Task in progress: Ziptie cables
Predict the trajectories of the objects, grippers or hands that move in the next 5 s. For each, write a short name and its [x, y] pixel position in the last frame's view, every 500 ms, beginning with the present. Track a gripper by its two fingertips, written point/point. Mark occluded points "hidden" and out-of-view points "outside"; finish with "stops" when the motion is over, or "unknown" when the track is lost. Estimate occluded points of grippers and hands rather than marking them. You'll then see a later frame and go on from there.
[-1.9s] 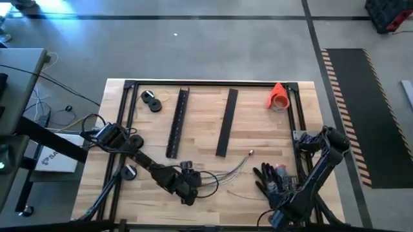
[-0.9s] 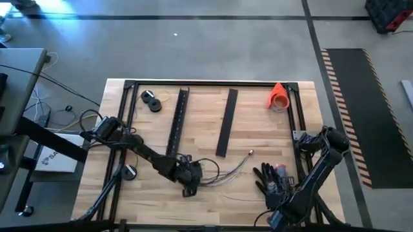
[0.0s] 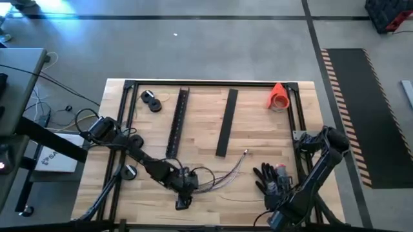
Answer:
black zip tie: [241, 200] [239, 198] [238, 198] [237, 198] [235, 195] [232, 186] [228, 178] [223, 180] [203, 173] [200, 170] [200, 170]
left gripper: [194, 190]/[192, 187] [196, 189]/[194, 186] [196, 189]/[194, 186] [197, 188]/[195, 185] [198, 188]/[196, 185] [199, 188]/[197, 185] [199, 189]/[197, 186] [197, 189]/[196, 186] [203, 191]/[201, 187] [216, 191]/[213, 181] [216, 192]/[214, 181]
right gripper: [275, 188]/[282, 184] [269, 191]/[277, 188] [268, 192]/[276, 189] [267, 194]/[275, 191] [264, 195]/[272, 192] [259, 196]/[266, 191] [254, 197]/[261, 191] [232, 190]/[239, 184] [223, 189]/[229, 181] [217, 186]/[223, 178] [218, 187]/[223, 179]

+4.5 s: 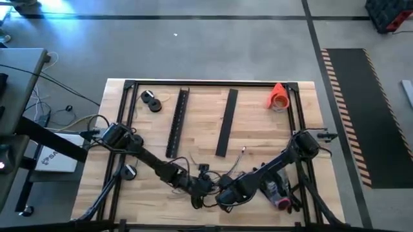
left gripper: [216, 191]/[213, 181] [216, 192]/[214, 181] [217, 192]/[215, 182] [218, 192]/[216, 182] [219, 190]/[217, 183] [219, 189]/[217, 184] [218, 187]/[216, 185] [215, 189]/[213, 187] [214, 192]/[212, 189] [211, 193]/[208, 189] [203, 195]/[200, 187]
right gripper: [217, 186]/[223, 178] [218, 187]/[223, 179] [219, 189]/[223, 181] [219, 190]/[223, 183] [218, 190]/[221, 184] [218, 190]/[221, 185] [225, 188]/[227, 186] [213, 194]/[215, 184] [210, 193]/[211, 186] [207, 190]/[207, 187] [201, 186]/[202, 183]

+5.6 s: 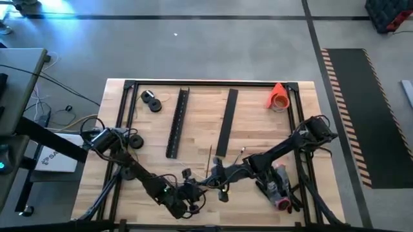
black zip tie: [208, 167] [206, 167] [205, 168] [205, 169] [205, 169] [205, 170] [206, 175] [205, 181] stops
right gripper: [200, 184]/[201, 182] [202, 186]/[202, 182] [206, 183]/[206, 172] [205, 165]/[208, 154] [203, 158]/[205, 149] [203, 162]/[204, 156] [204, 166]/[205, 163] [203, 172]/[204, 169] stops

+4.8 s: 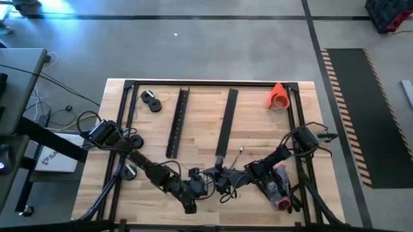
black zip tie: [203, 180] [203, 180] [203, 180] [204, 181] [204, 181] [204, 181] [204, 181] [203, 184] [203, 187] stops
right gripper: [203, 172]/[204, 170] [202, 172]/[203, 170] [203, 174]/[204, 172] [204, 175]/[205, 173] [204, 176]/[205, 174] [204, 176]/[205, 174] [203, 177]/[205, 175] [201, 180]/[203, 178] [201, 184]/[203, 182] stops

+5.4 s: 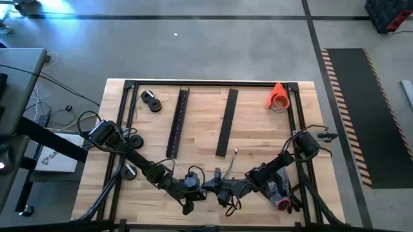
black zip tie: [203, 188] [203, 188] [203, 188] [208, 183] [214, 176] stops
left gripper: [206, 193]/[204, 189] [206, 192]/[204, 188] [206, 192]/[205, 188] [210, 185]/[208, 182] [215, 177]/[213, 175] [214, 177]/[212, 175] [214, 178]/[212, 175] [213, 178]/[211, 174] [212, 177]/[209, 171] [214, 177]/[212, 168] [216, 177]/[214, 171]
right gripper: [201, 188]/[202, 184] [200, 188]/[202, 184] [200, 188]/[201, 184] [208, 185]/[207, 177] [219, 182]/[215, 169] [217, 180]/[214, 169] [215, 179]/[212, 169] [213, 177]/[212, 169] stops

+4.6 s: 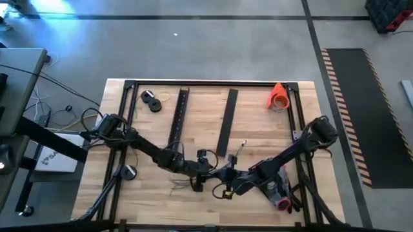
left gripper: [215, 177]/[213, 168] [216, 177]/[214, 171] [216, 178]/[214, 174] [216, 179]/[214, 176] [215, 180]/[214, 176] [215, 180]/[214, 177] [215, 181]/[215, 176] [216, 182]/[217, 176] [218, 180]/[219, 174] stops
right gripper: [210, 175]/[212, 172] [212, 175]/[213, 172] [213, 175]/[214, 172] [216, 177]/[217, 173] [219, 183]/[222, 174] [221, 182]/[224, 175] stops

